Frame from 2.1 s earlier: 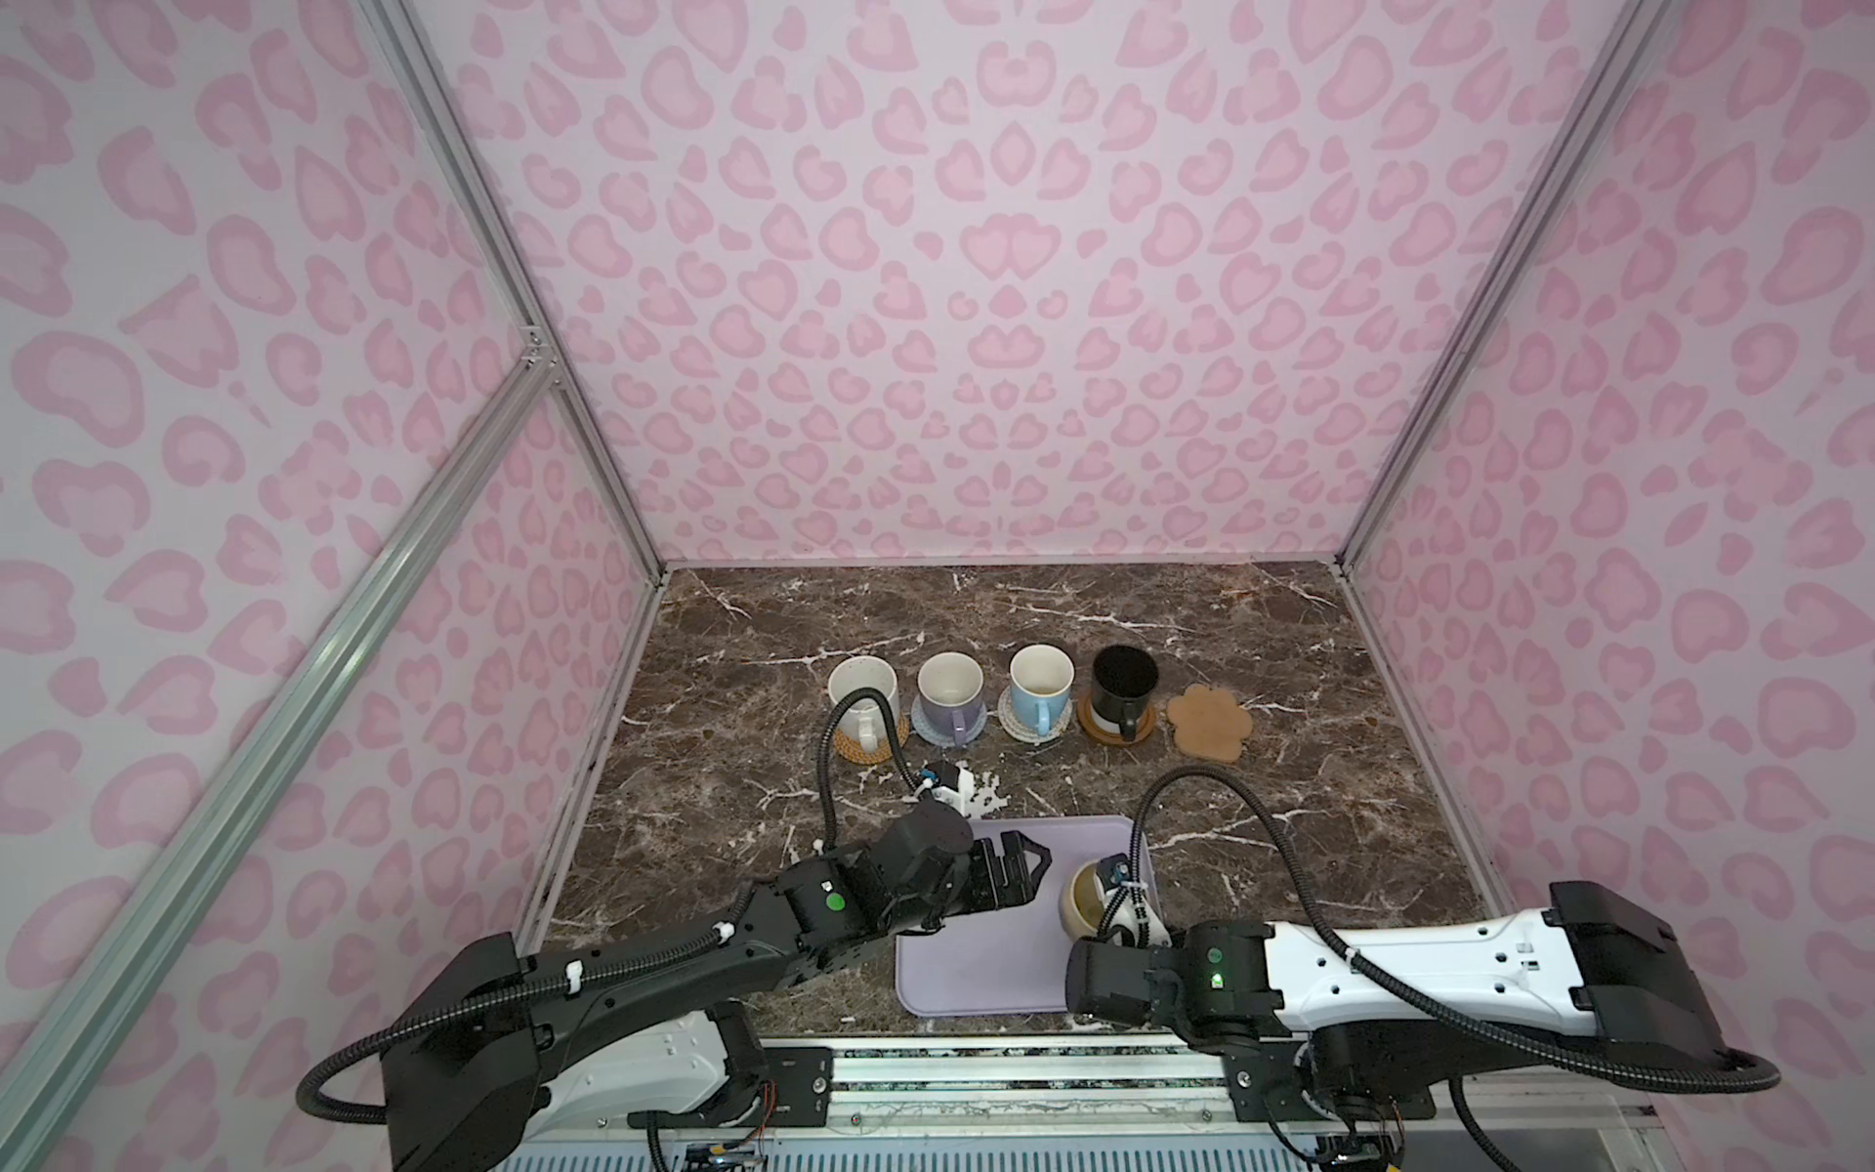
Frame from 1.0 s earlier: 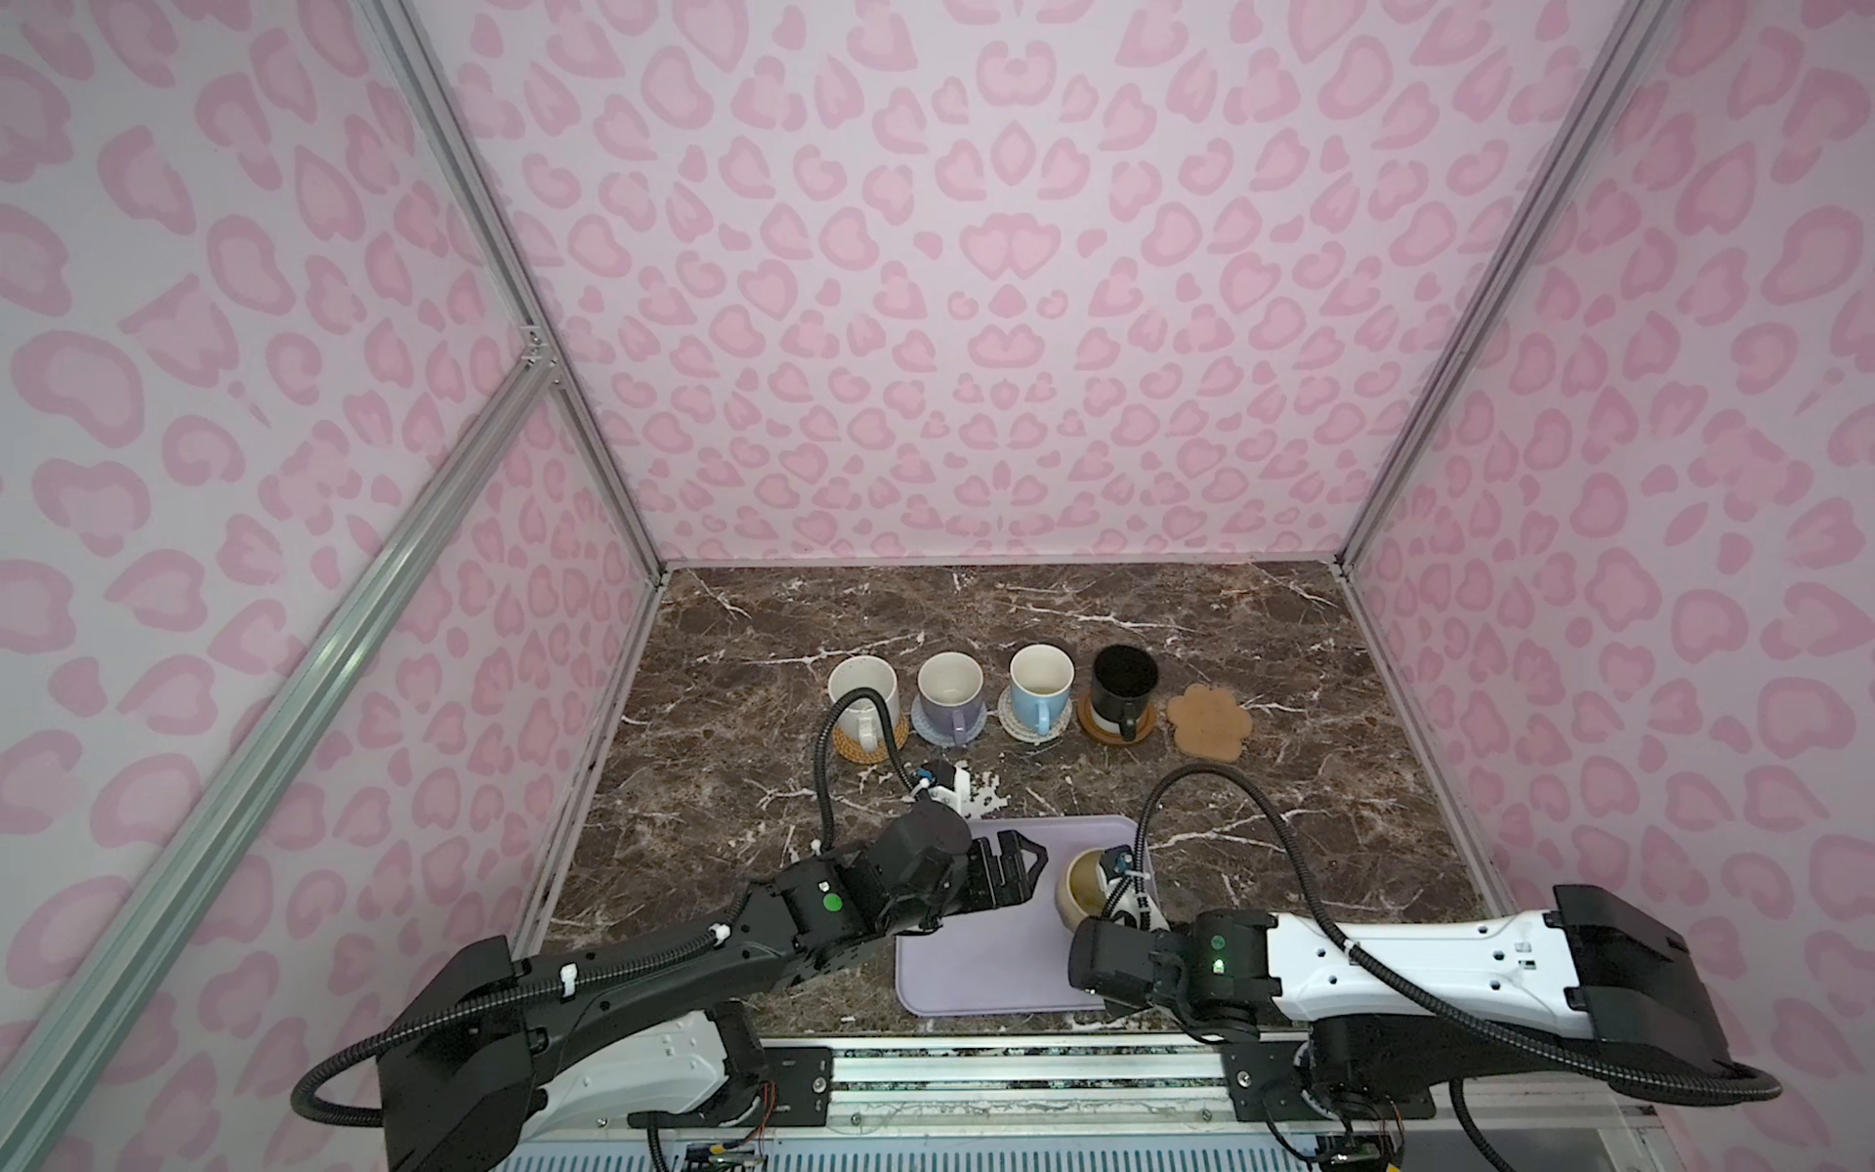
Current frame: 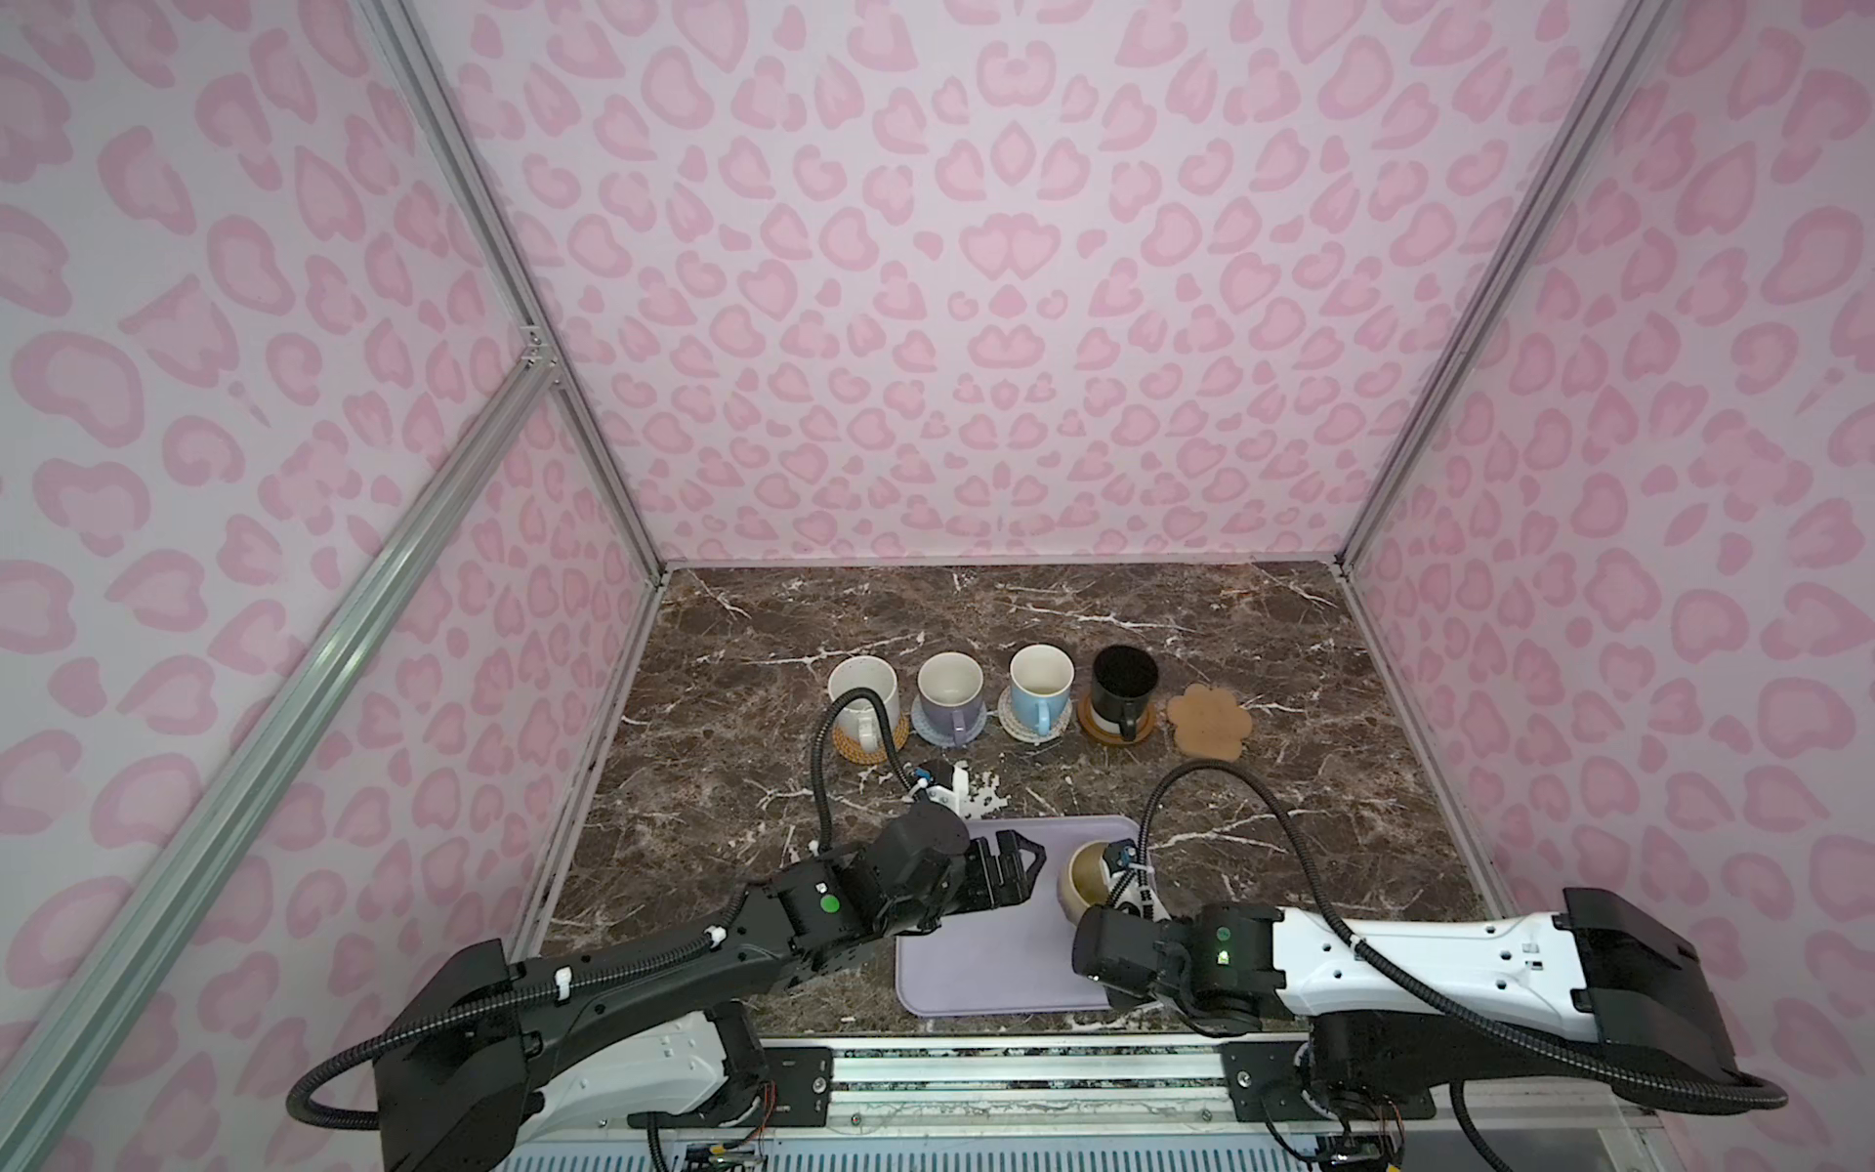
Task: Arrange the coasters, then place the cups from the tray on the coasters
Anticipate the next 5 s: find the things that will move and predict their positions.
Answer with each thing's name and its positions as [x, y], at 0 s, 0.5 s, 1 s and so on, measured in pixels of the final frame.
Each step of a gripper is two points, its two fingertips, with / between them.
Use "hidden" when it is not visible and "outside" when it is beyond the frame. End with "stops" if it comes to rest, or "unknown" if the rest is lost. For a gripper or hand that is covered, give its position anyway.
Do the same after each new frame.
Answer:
beige mug: [1093, 882] [1113, 853] [1111, 857] [1101, 865] [1096, 873] [1097, 872] [1101, 867] [1111, 856] [1144, 831] [1198, 791] [1217, 755]
robot's left gripper: [980, 867]/[1044, 856] [987, 858]/[1051, 846] [1003, 847]/[1068, 837] [1003, 853]/[1069, 843] [998, 861]/[1064, 850] [999, 862]/[1064, 851] [998, 864]/[1064, 855] [1004, 861]/[1070, 851] [1031, 838]/[1094, 829] [1068, 805]/[1131, 798] [1097, 785]/[1162, 780]
robot's right gripper: [1113, 949]/[1126, 945] [1135, 918]/[1149, 916] [1142, 903]/[1155, 900] [1118, 937]/[1131, 933] [1112, 941]/[1127, 937] [1116, 936]/[1141, 930] [1126, 924]/[1133, 923] [1129, 921]/[1141, 918] [1151, 894]/[1164, 892] [1201, 851]/[1214, 852] [1220, 813]/[1232, 814]

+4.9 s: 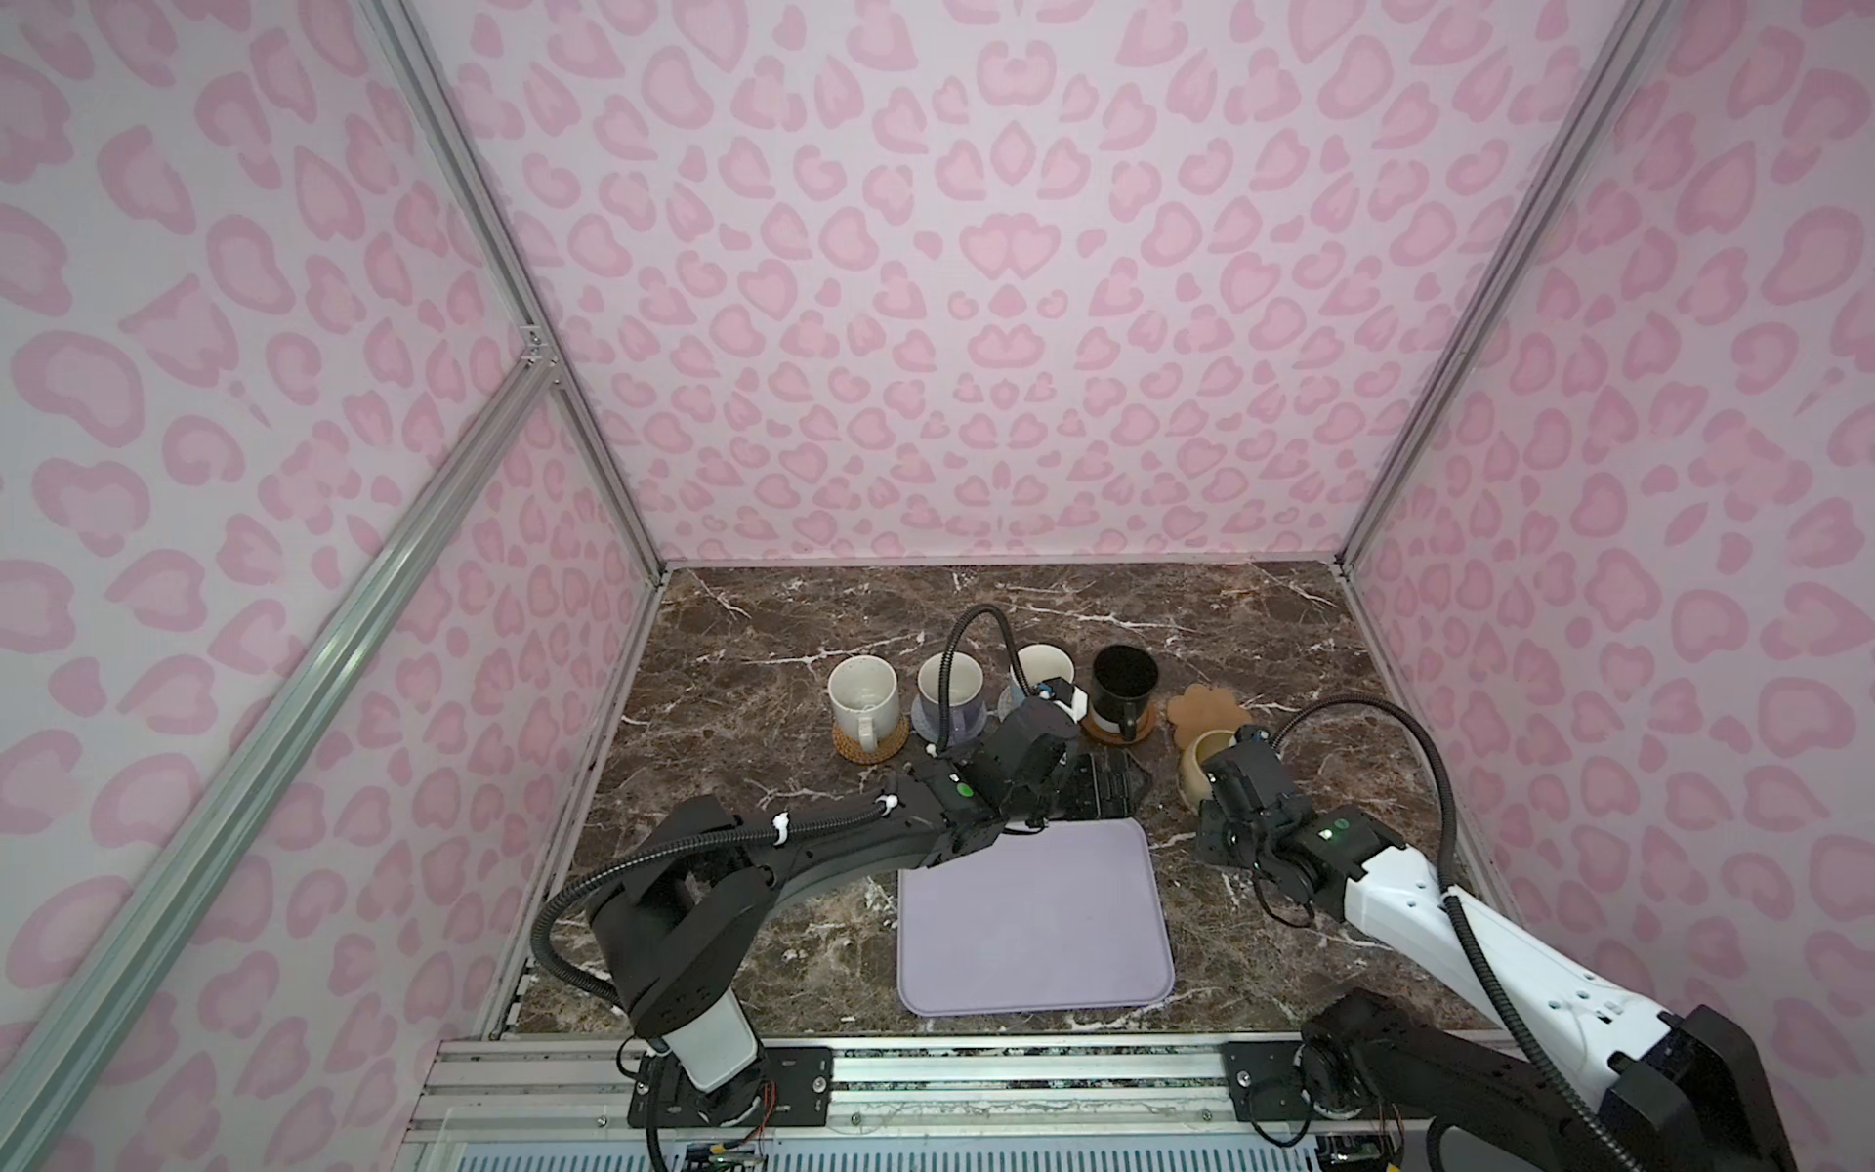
beige mug: [1216, 768] [1219, 721] [1216, 700] stops
robot's left gripper: [1088, 788]/[1152, 783] [1112, 783]/[1177, 778] [1117, 779]/[1182, 774] [1114, 785]/[1179, 780] [1118, 791]/[1184, 788] [1102, 787]/[1170, 786] [1004, 774]/[1076, 775] [822, 733]/[905, 727] [692, 734]/[774, 708] [691, 753]/[760, 733] [706, 731]/[778, 716]
robot's right gripper: [1216, 824]/[1228, 825] [1218, 771]/[1230, 774] [1214, 741]/[1225, 742] [1211, 740]/[1222, 741] [1217, 740]/[1229, 741] [1201, 738]/[1247, 743] [1204, 723]/[1280, 735] [1220, 721]/[1295, 734] [1244, 735]/[1322, 744] [1255, 726]/[1331, 739] [1245, 707]/[1322, 720]

